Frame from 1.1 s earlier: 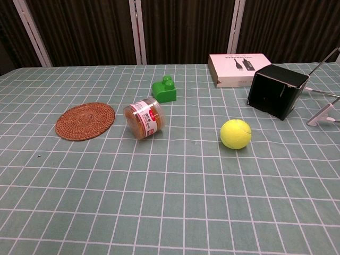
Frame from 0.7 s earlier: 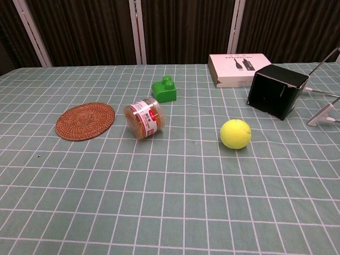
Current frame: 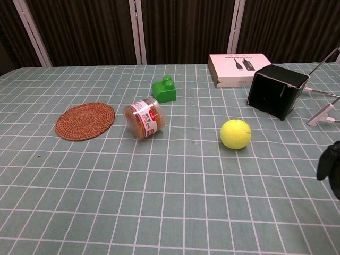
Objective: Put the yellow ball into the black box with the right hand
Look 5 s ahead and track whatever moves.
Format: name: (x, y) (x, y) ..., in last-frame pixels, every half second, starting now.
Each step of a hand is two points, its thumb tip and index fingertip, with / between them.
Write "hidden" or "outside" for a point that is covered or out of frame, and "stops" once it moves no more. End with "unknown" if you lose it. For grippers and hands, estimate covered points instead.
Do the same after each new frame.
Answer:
yellow tennis ball: (235, 134) (235, 134) (235, 134) (235, 134) (238, 130) (245, 124) (254, 118) (258, 111) (259, 107) (266, 100) (271, 93)
right robot hand: (330, 180)/(319, 179) (263, 193)/(252, 185) (223, 176)/(216, 171) (215, 166)/(208, 159) (215, 156)/(207, 147) (223, 148)/(214, 136) (234, 140)/(224, 129) (239, 132)/(230, 119) (237, 122)/(228, 103) (246, 118)/(237, 101) (257, 114)/(247, 94)

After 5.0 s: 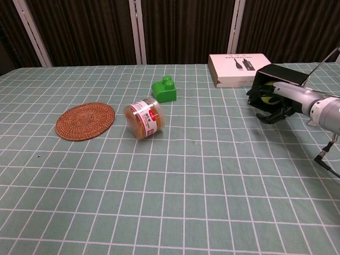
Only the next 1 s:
right robot hand: (257, 114)/(247, 94) (259, 126)/(249, 95) (279, 137)/(264, 91)

